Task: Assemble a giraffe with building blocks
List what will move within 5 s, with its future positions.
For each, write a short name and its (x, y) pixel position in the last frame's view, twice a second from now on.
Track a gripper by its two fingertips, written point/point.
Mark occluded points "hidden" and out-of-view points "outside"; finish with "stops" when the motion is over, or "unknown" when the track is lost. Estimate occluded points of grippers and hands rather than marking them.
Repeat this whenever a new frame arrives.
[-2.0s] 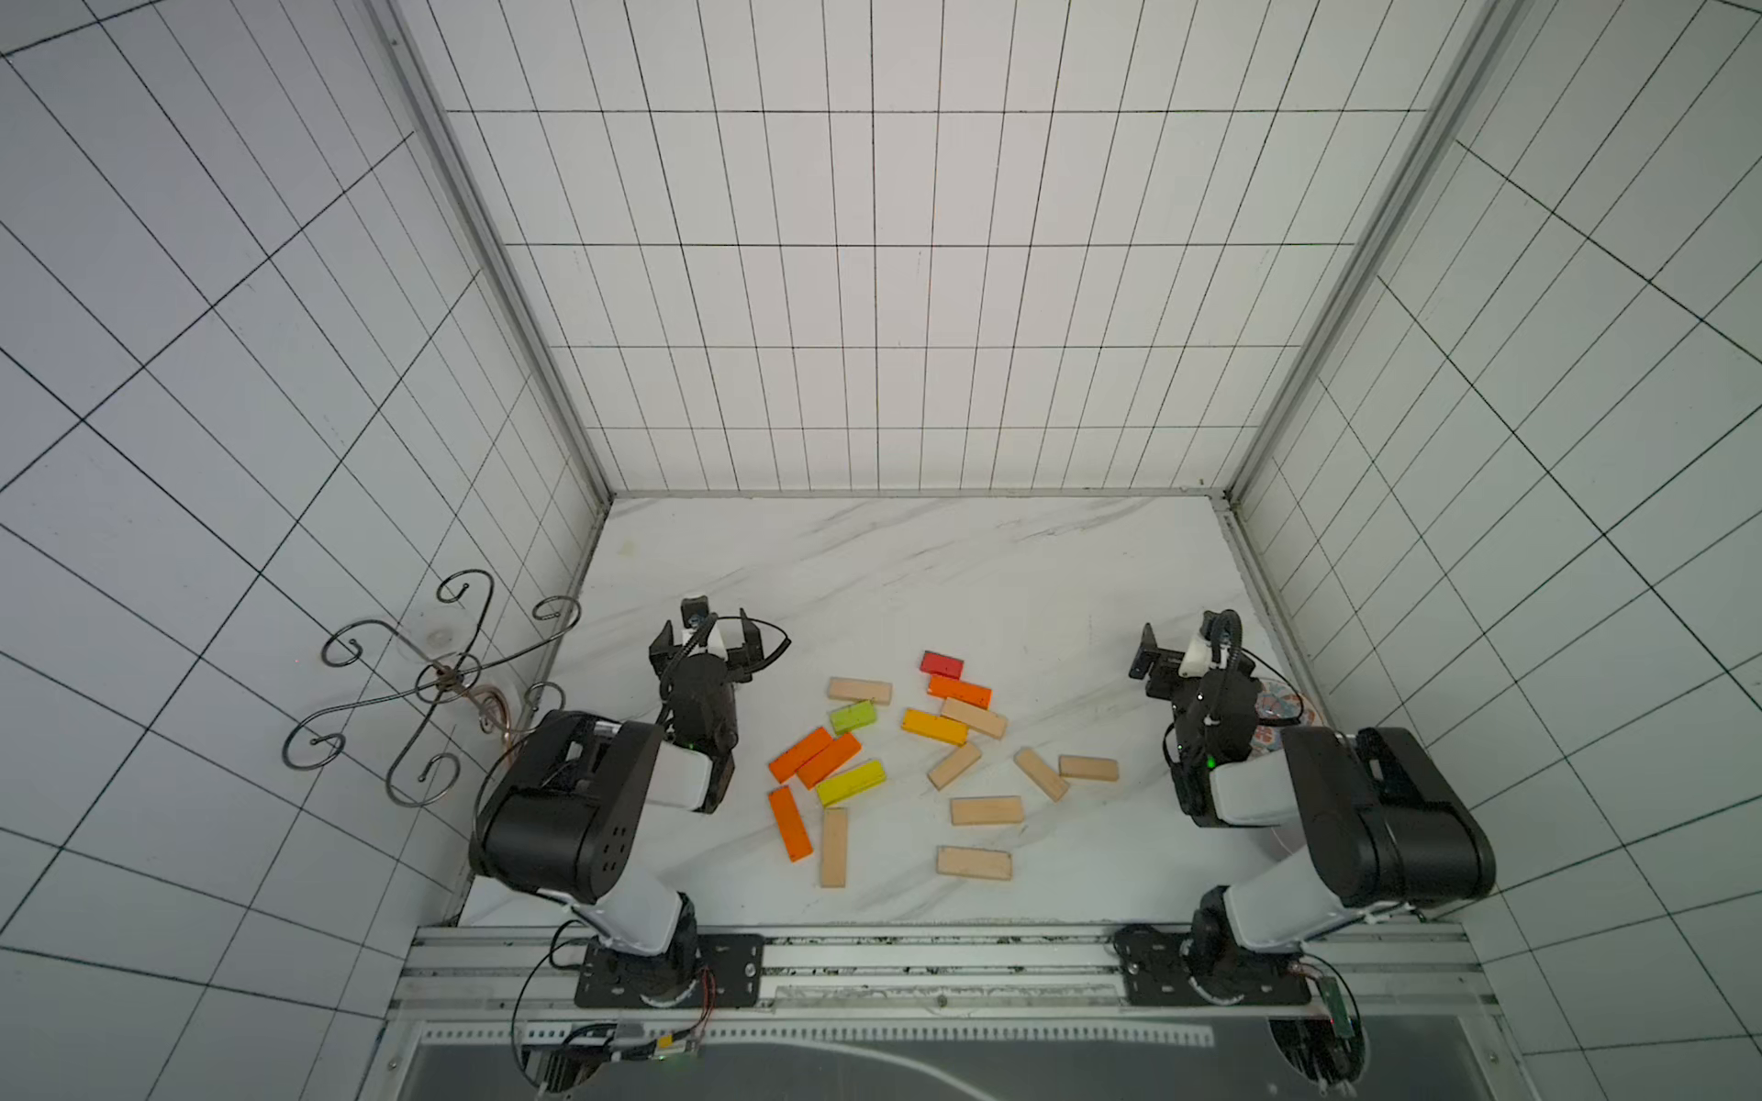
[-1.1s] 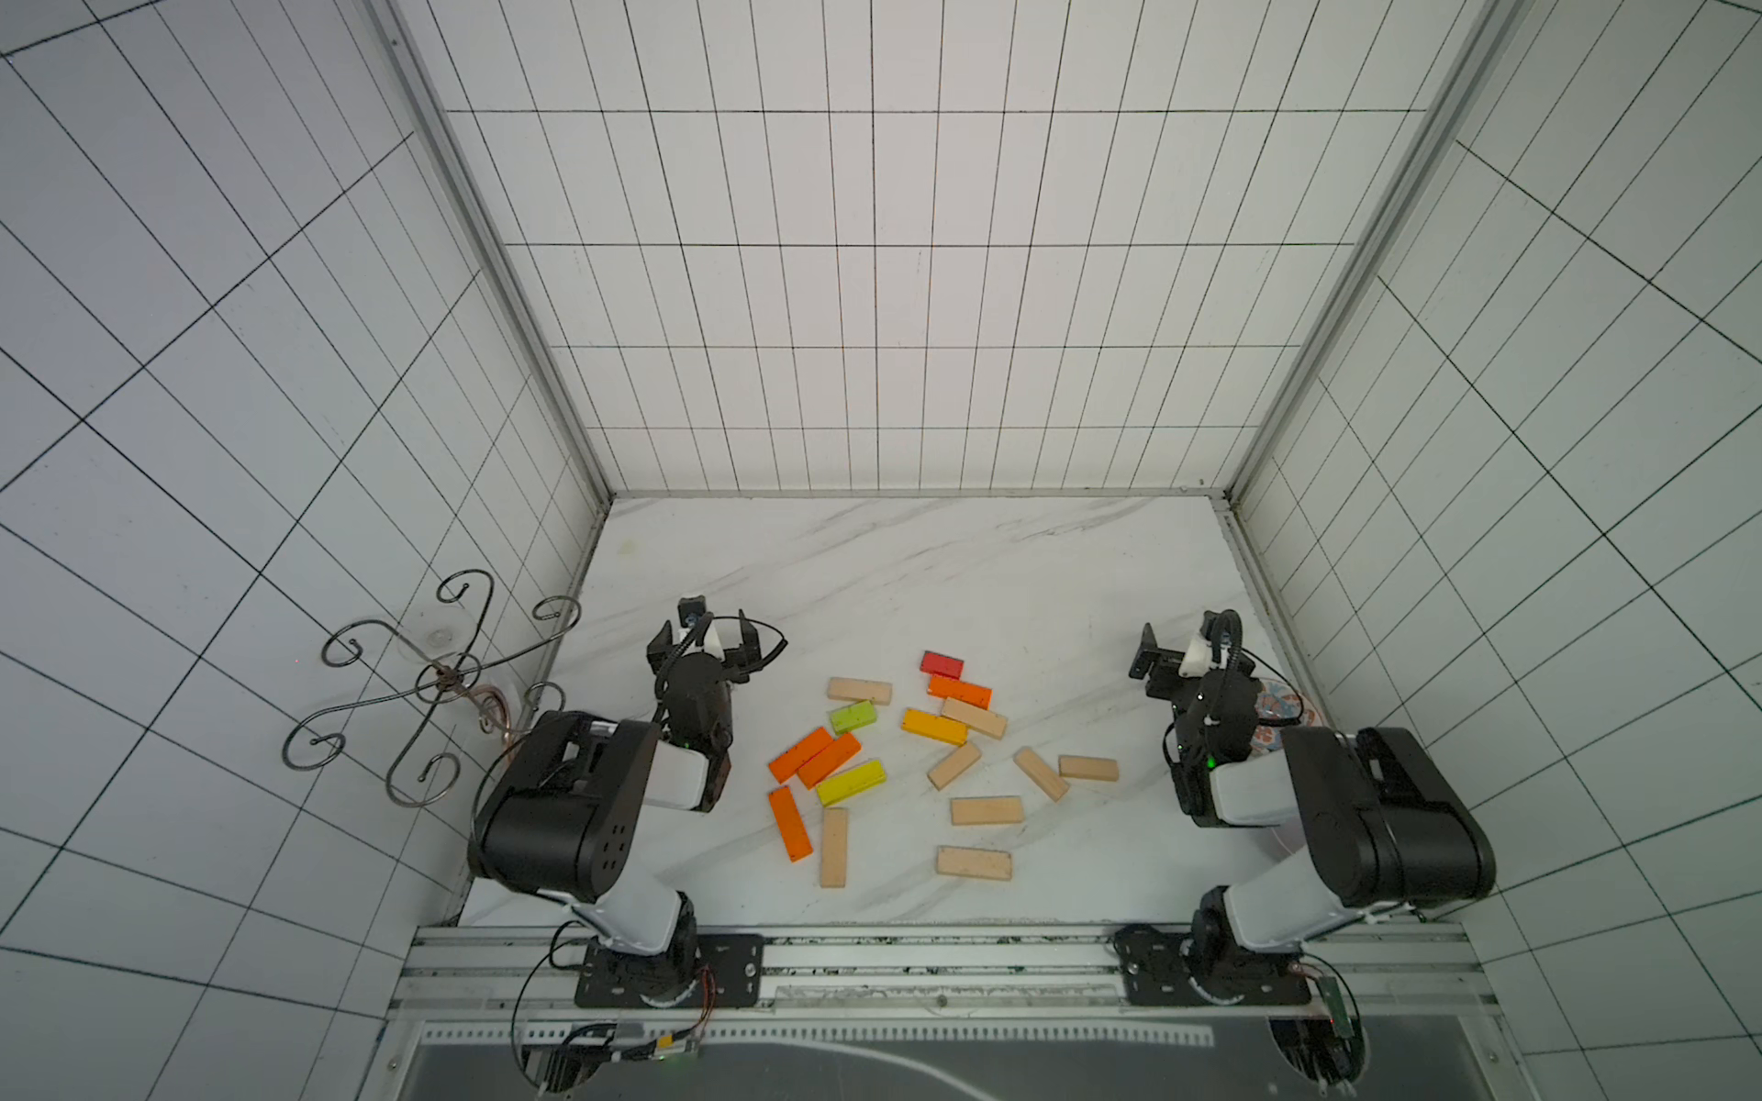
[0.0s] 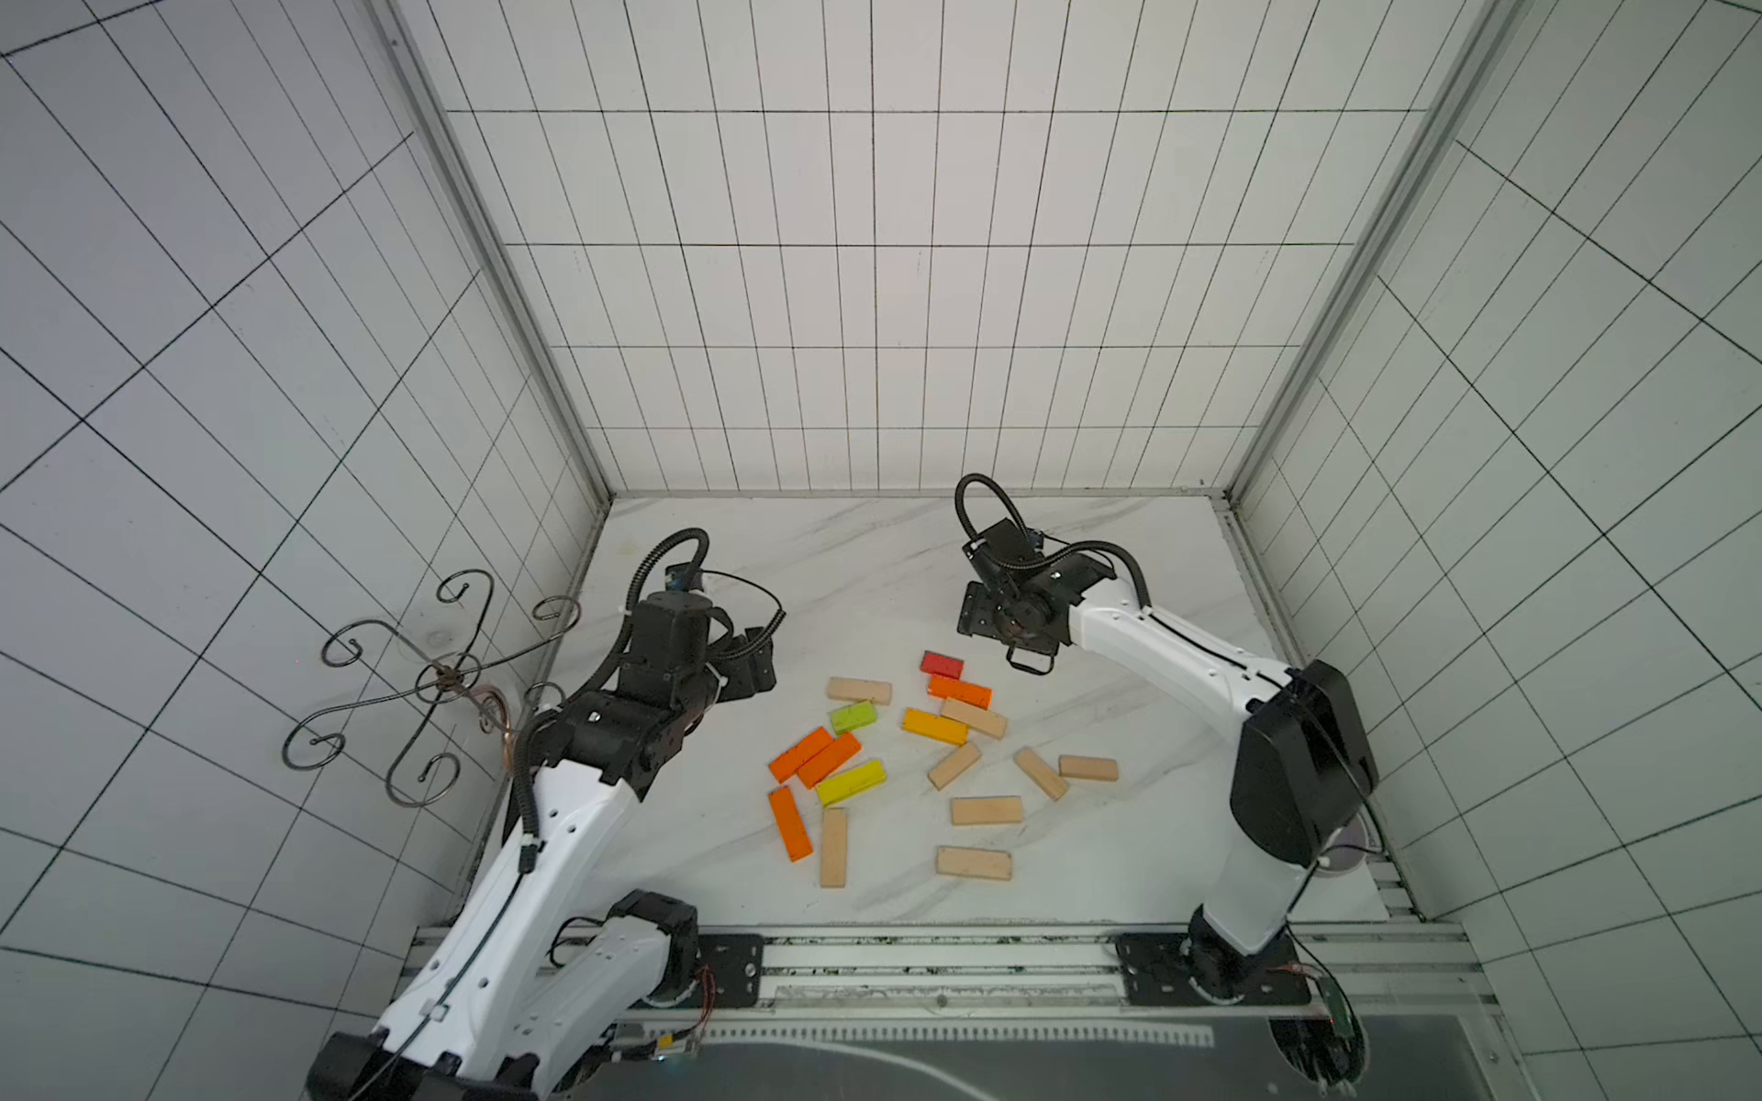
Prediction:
small red block: (942, 663) (942, 663) (942, 663) (942, 663) (940, 667) (942, 662) (970, 623) (1003, 575) stops
robot's left gripper: (703, 654)/(768, 642) (722, 690)/(790, 683) (727, 696)/(794, 690) (730, 696)/(796, 690) (732, 697)/(798, 692) (734, 698)/(801, 693) (827, 689)/(885, 702) (851, 669)/(907, 685) (852, 668)/(907, 684) (848, 668)/(904, 683) (822, 661)/(882, 677)
robot's right gripper: (974, 615)/(1030, 629) (930, 627)/(983, 638) (920, 644)/(970, 653) (921, 652)/(963, 659) (918, 654)/(962, 661) (922, 662)/(959, 667) (968, 608)/(1005, 613) (988, 574)/(1023, 575) (980, 578)/(1014, 579) (968, 570)/(1019, 573) (963, 523)/(1024, 525)

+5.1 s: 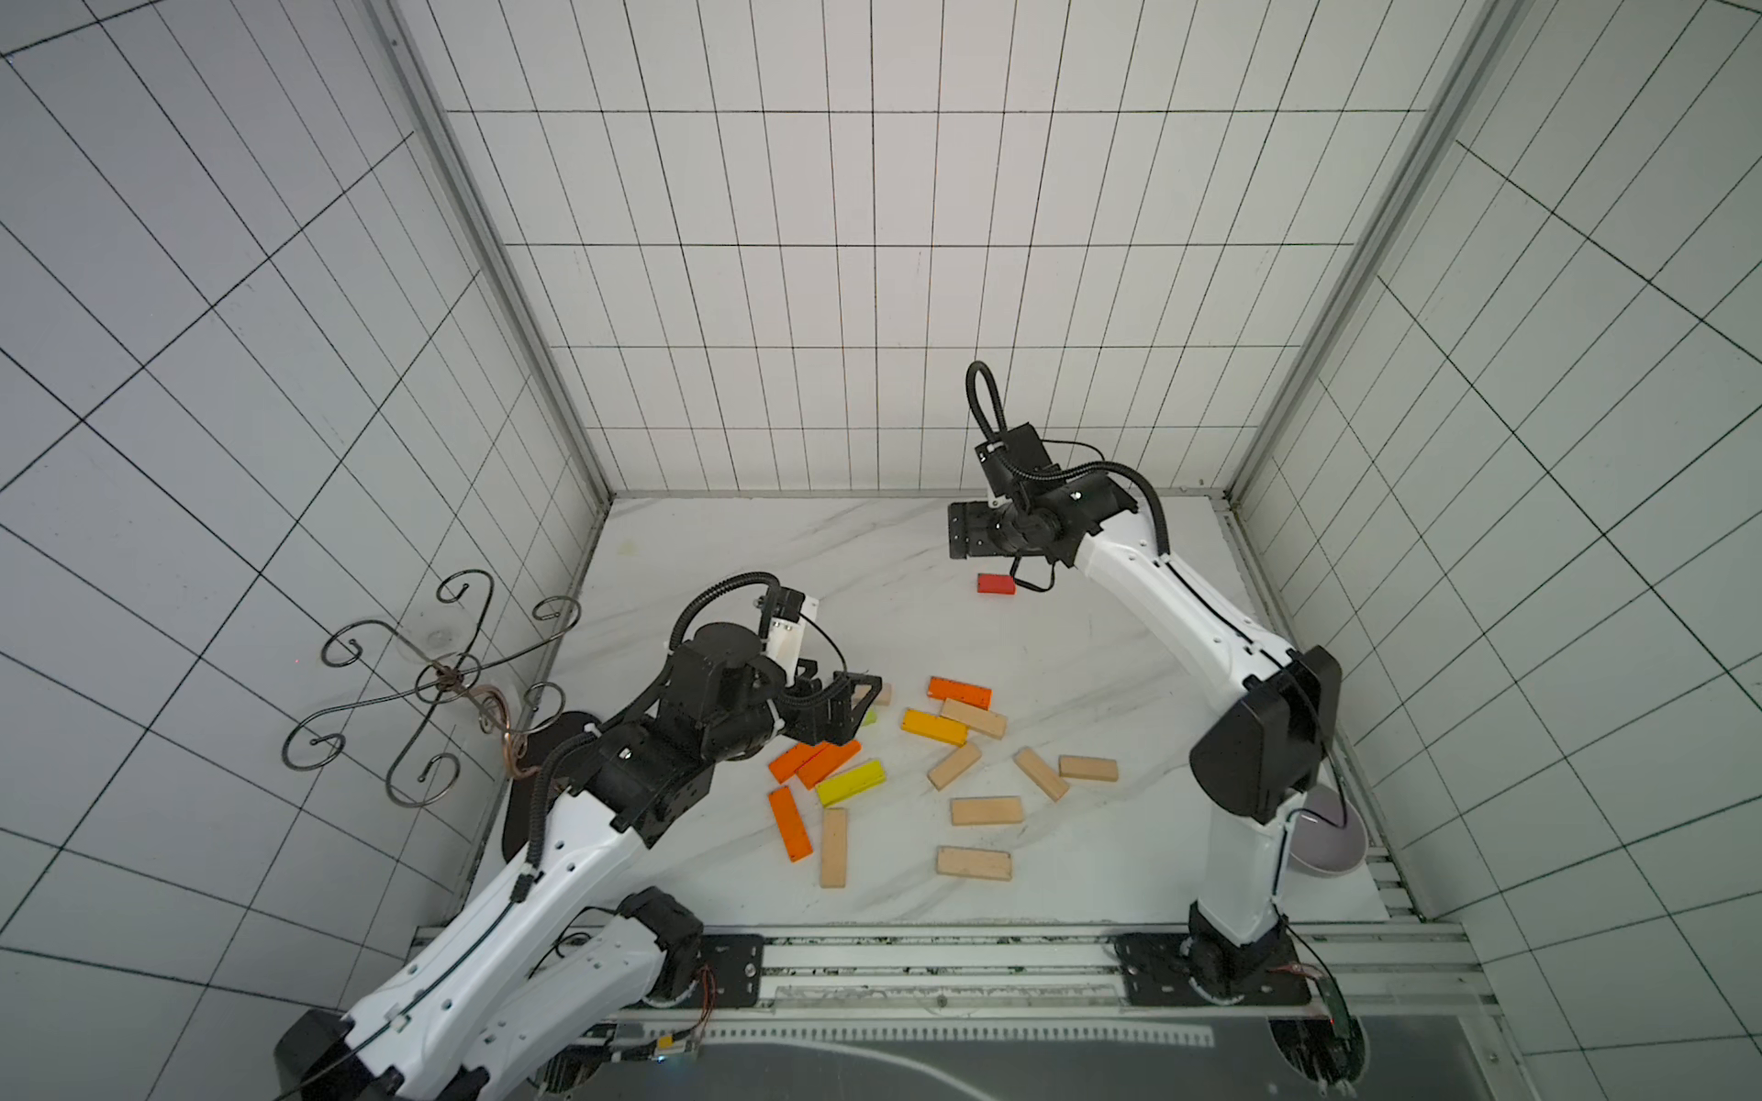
orange block: (958, 691) (958, 691) (959, 691) (970, 680) (1012, 640) (1046, 647) (1043, 650) (1043, 650) (1043, 650) (1041, 644) (1030, 606)
robot's left gripper: (818, 666)/(879, 683) (803, 701)/(863, 717) (815, 725)/(871, 741) (812, 724)/(867, 741) (815, 724)/(870, 740) (861, 712)/(909, 726) (884, 705)/(928, 719) stops
robot's right gripper: (956, 534)/(1018, 531) (946, 670)/(997, 645) (938, 705)/(980, 677) (937, 690)/(963, 675) (1015, 598)/(1033, 599) (1042, 628)/(1058, 631) (1026, 632)/(1064, 638) (1024, 637)/(1063, 645) (1030, 653)/(1054, 657) (1033, 650)/(1051, 653) (1021, 611)/(1038, 613)

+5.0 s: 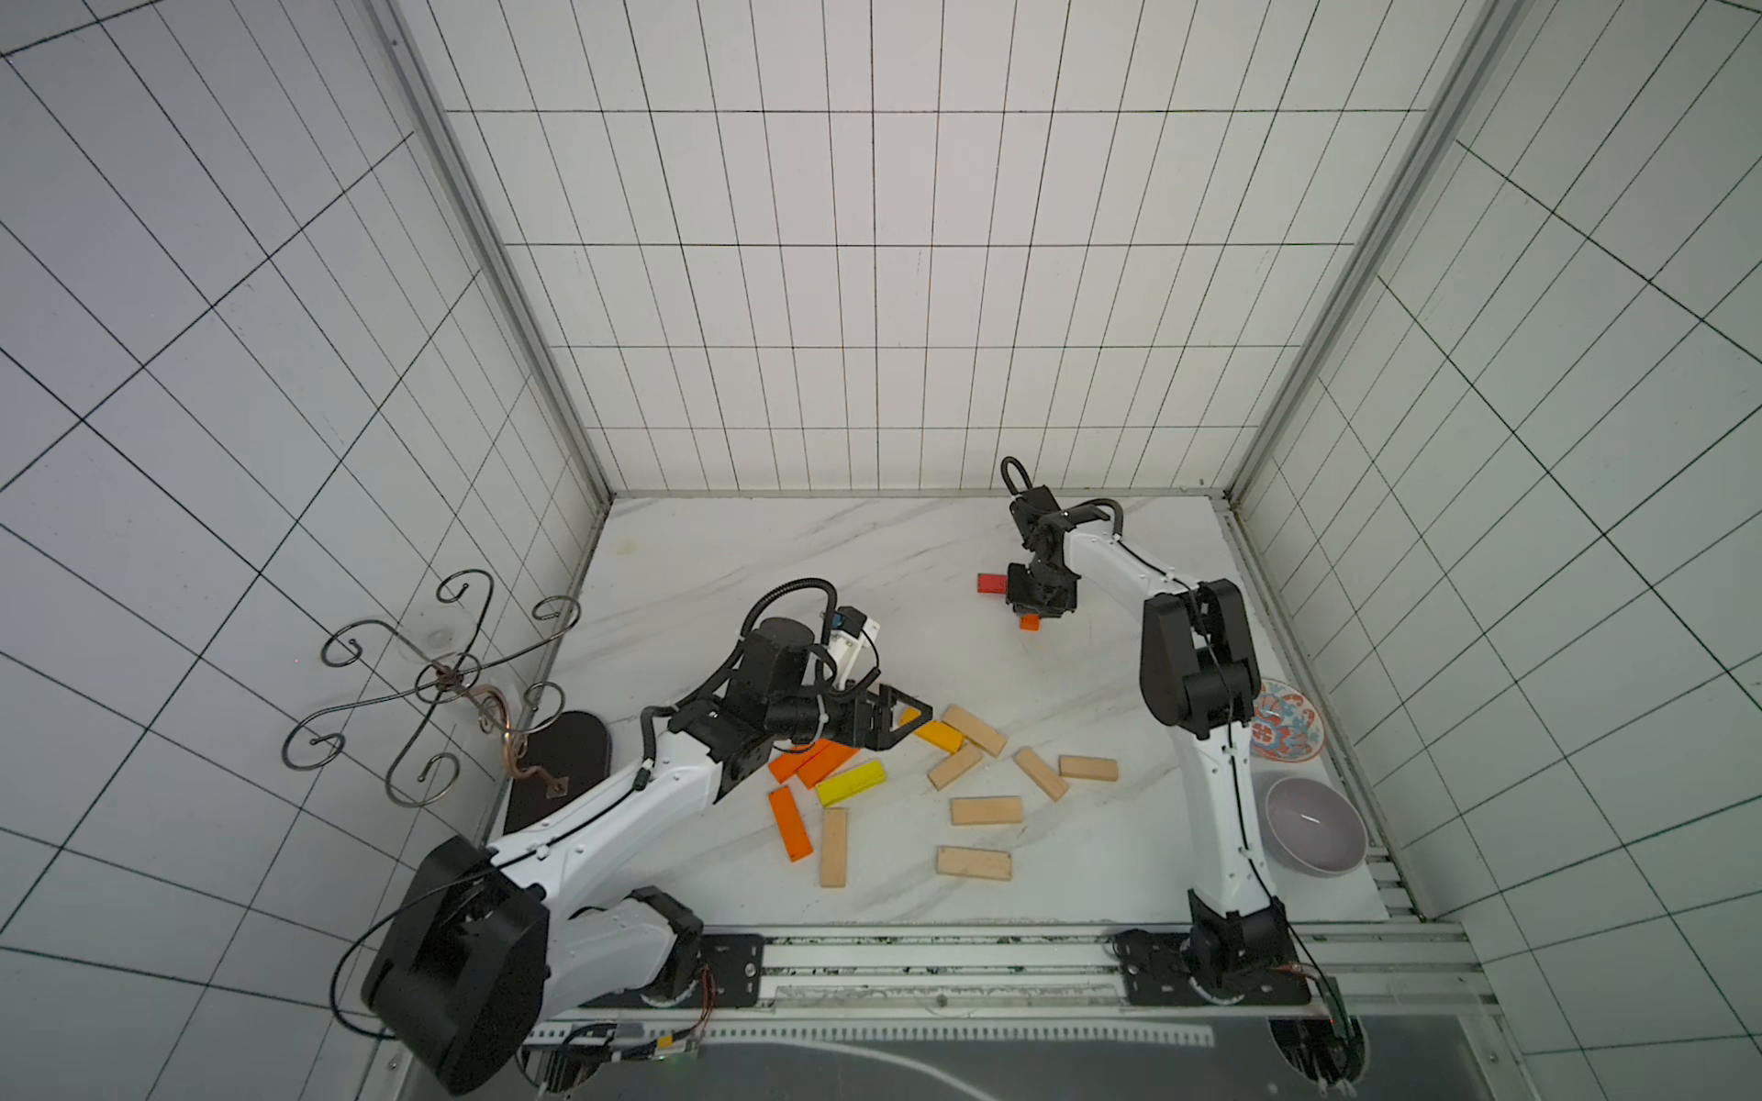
robot's left gripper: (888, 704)/(930, 714) (887, 702)/(930, 712) (887, 702)/(929, 712) (887, 702)/(929, 712) (887, 702)/(929, 712) (887, 702)/(929, 712) (882, 703)/(926, 713) (857, 697)/(905, 709) stops
robot's right gripper: (1021, 611)/(1038, 613) (1009, 600)/(1037, 604) (1014, 603)/(1034, 605) (1016, 603)/(1033, 605) (1016, 606)/(1033, 608) (1012, 607)/(1036, 609) (1009, 605)/(1051, 608) (1024, 551)/(1065, 557) (1012, 590)/(1054, 596) (1010, 586)/(1049, 597) (1000, 580)/(1032, 592)

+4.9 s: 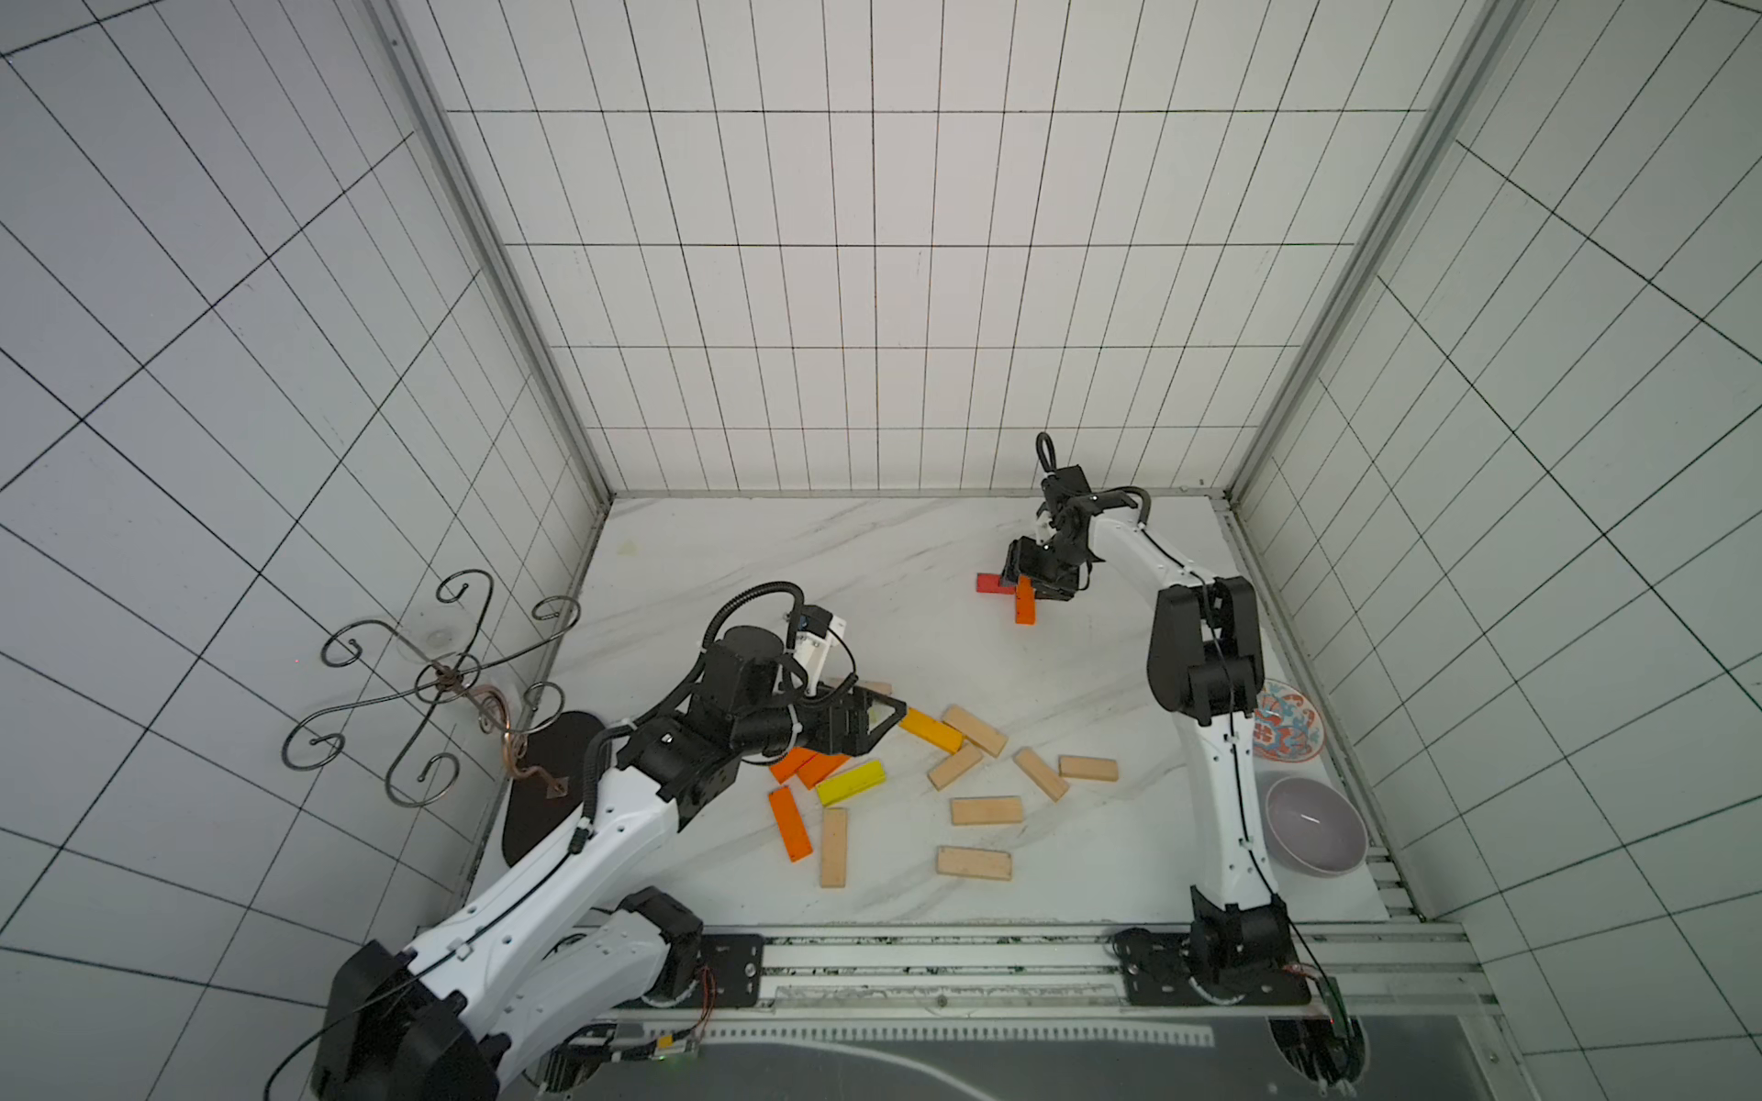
plain wooden block: (975, 729) (975, 729) (975, 729) (975, 729) (975, 729) (975, 729) (977, 729) (980, 732) (1004, 697) (1025, 674) (1031, 677)
robot's left gripper: (855, 699)/(903, 709) (855, 697)/(904, 708) (854, 700)/(902, 711) (843, 720)/(891, 733) (845, 755)/(894, 769) (844, 754)/(892, 767) (842, 756)/(890, 768) (826, 759)/(870, 768) (814, 765)/(857, 767) (856, 735)/(899, 734) (893, 666)/(933, 667)
robot's right gripper: (1002, 581)/(1036, 592) (999, 579)/(1031, 591) (1004, 555)/(1046, 570) (990, 599)/(1034, 601) (983, 714)/(1020, 709) (983, 734)/(1016, 726) (970, 746)/(1008, 731) (975, 739)/(995, 732) (998, 693)/(1017, 693) (1020, 676)/(1040, 679) (1022, 676)/(1040, 679)

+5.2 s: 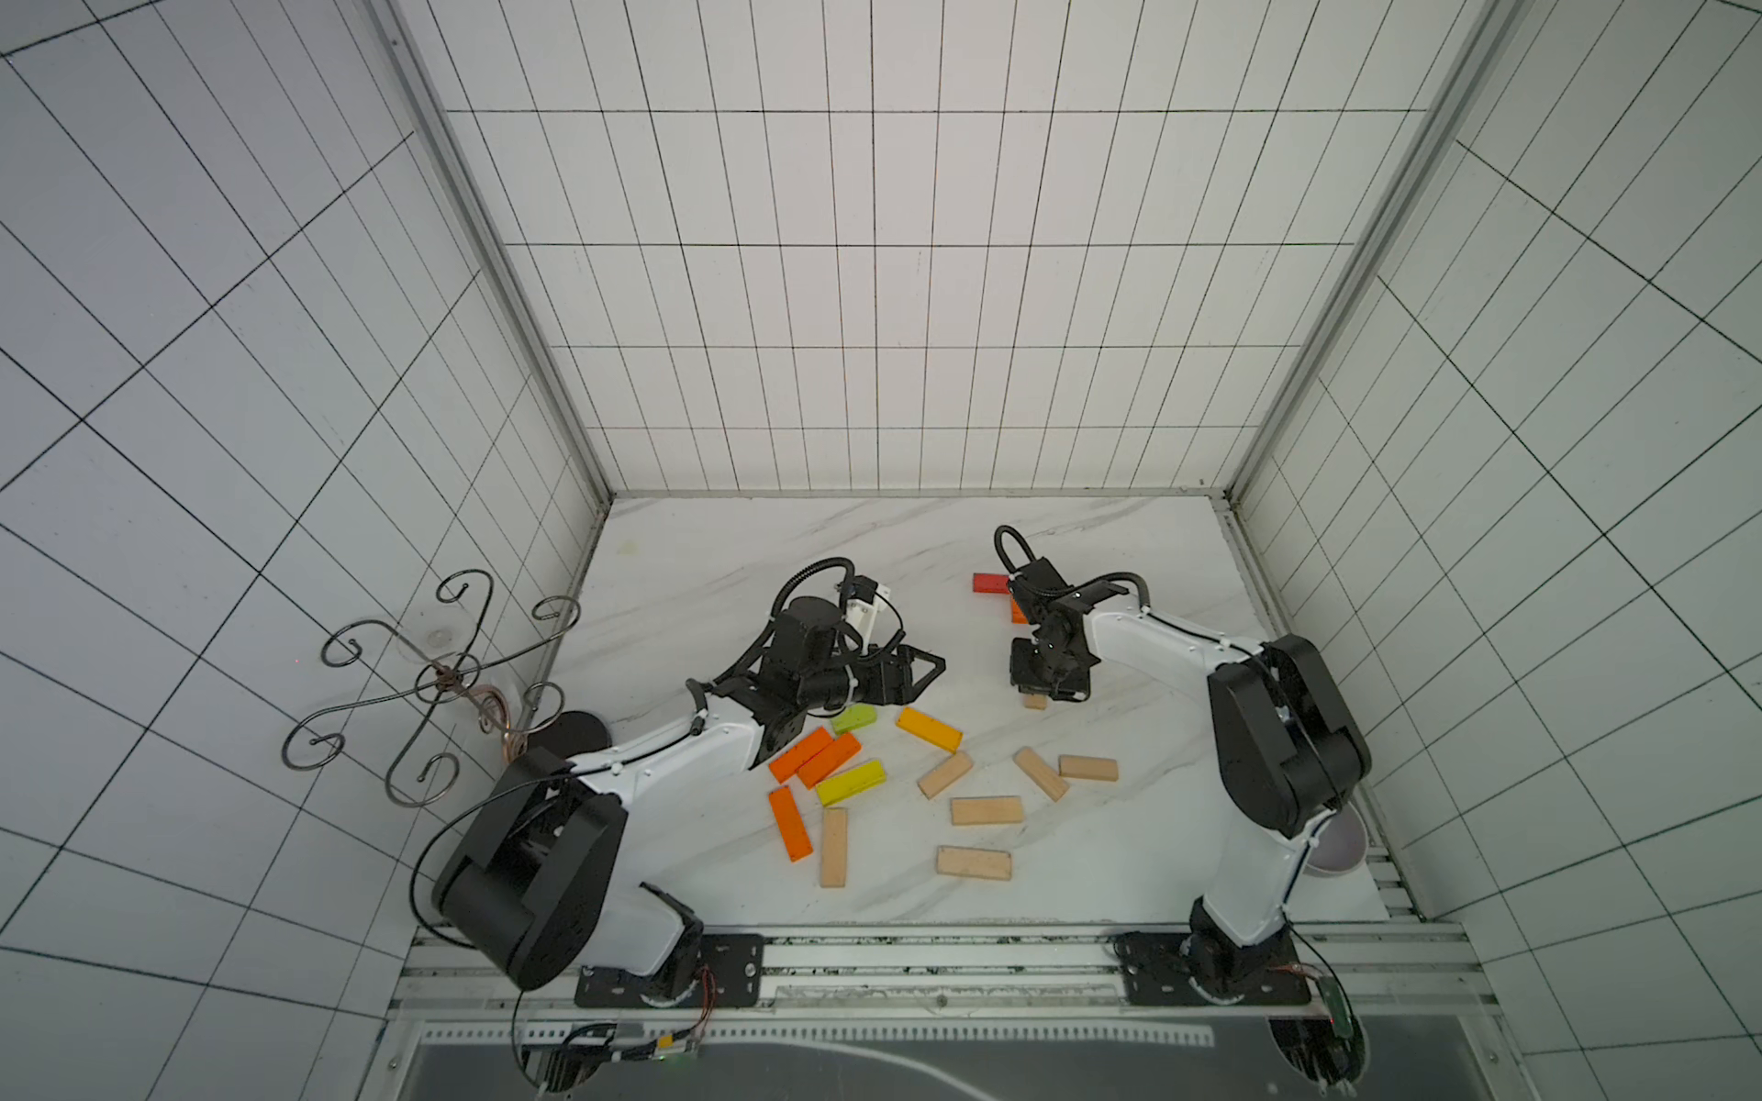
robot's left gripper: (905, 662)/(942, 665) (906, 669)/(944, 675) (903, 667)/(941, 673) (899, 667)/(937, 673) (899, 667)/(936, 672) (900, 667)/(936, 672) (901, 665)/(937, 671) (901, 664)/(937, 670) (898, 663)/(935, 669) (878, 668)/(918, 677) (844, 731)/(888, 741)
robot's right gripper: (1026, 686)/(1044, 688) (1018, 683)/(1039, 685) (1021, 676)/(1038, 677) (1018, 656)/(1034, 657) (1020, 649)/(1037, 651) (1019, 647)/(1036, 649) (1018, 646)/(1035, 648) (1013, 645)/(1040, 647) (1011, 641)/(1048, 644) (1017, 613)/(1060, 617) (968, 724)/(1008, 714)

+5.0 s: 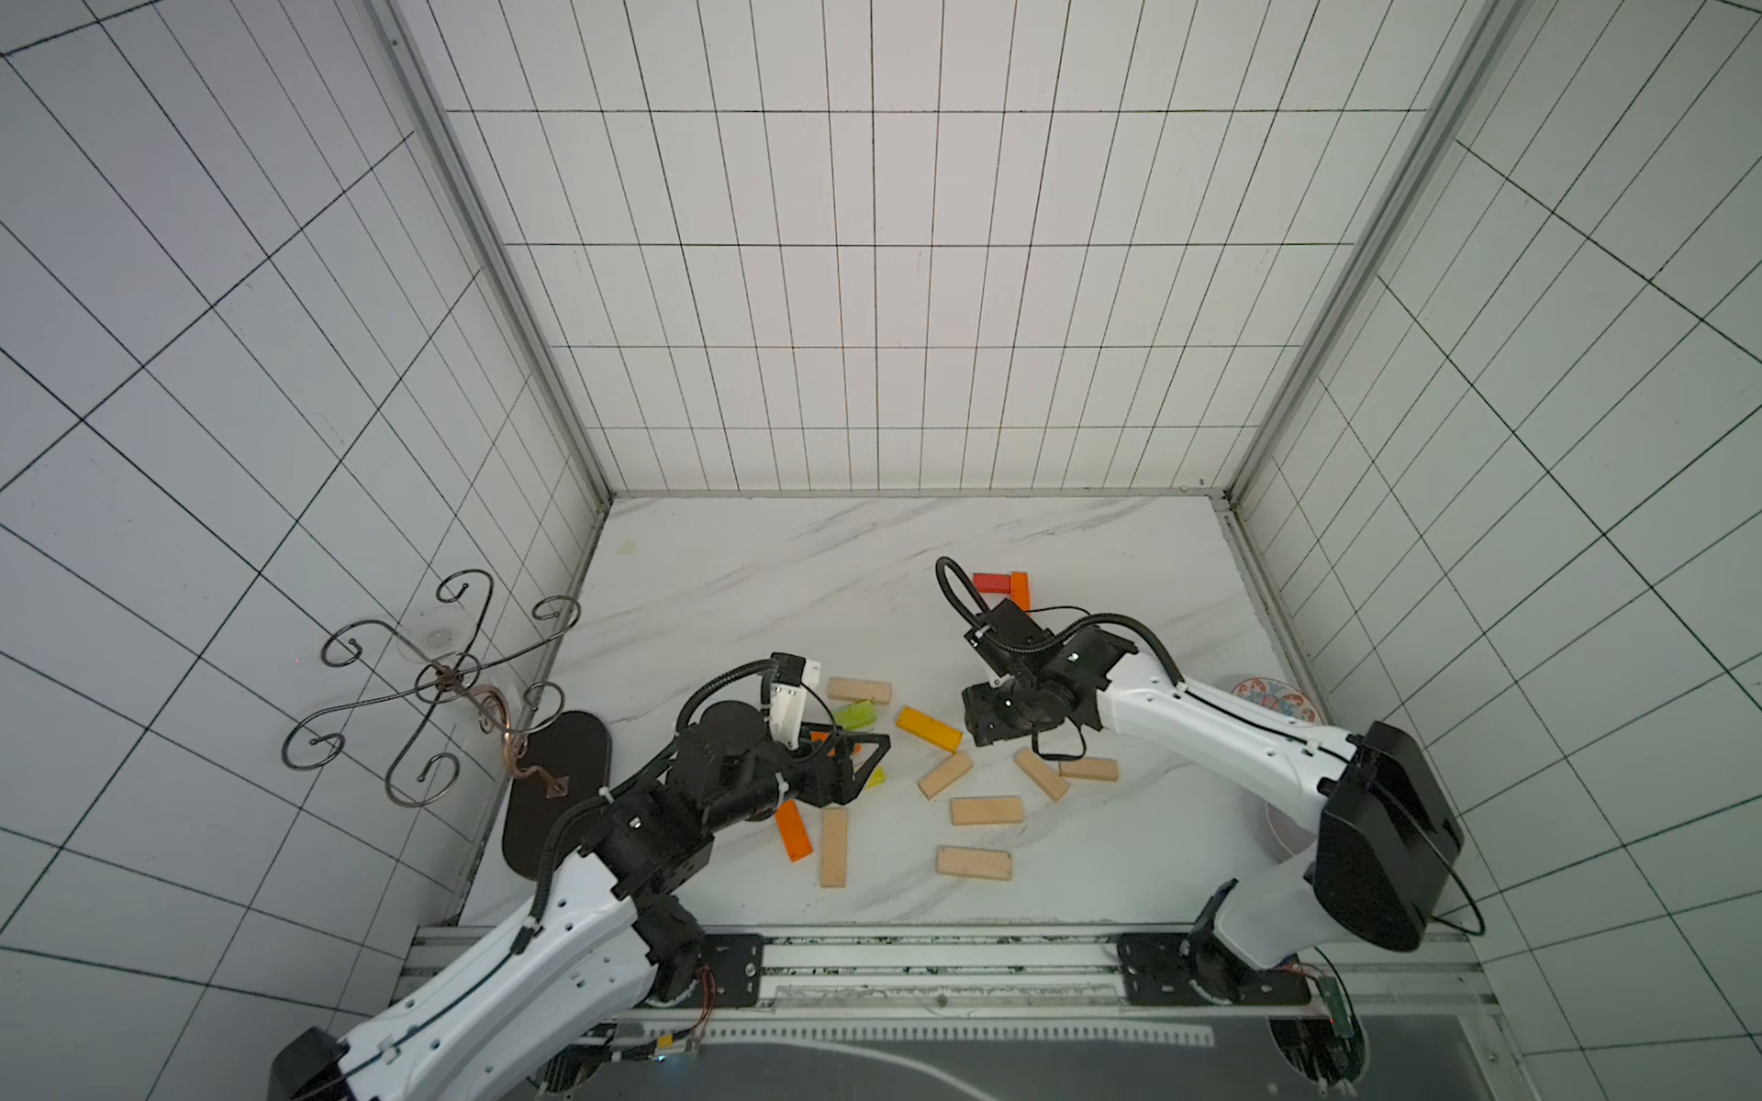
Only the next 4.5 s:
plain wooden block: (1041, 773) (1041, 773) (1041, 773) (1038, 768) (1034, 754) (1030, 721) (1030, 718) stops
robot's left gripper: (844, 731)/(888, 741) (811, 756)/(858, 763) (809, 759)/(857, 765) (813, 756)/(861, 761) (823, 741)/(871, 746) (828, 731)/(876, 737) (831, 728)/(879, 735) (842, 729)/(891, 736) stops
robot's right gripper: (968, 724)/(1008, 714) (981, 779)/(1020, 765) (992, 778)/(1033, 766) (1019, 771)/(1050, 764) (1022, 747)/(1037, 745) (1020, 712)/(1042, 713) stops

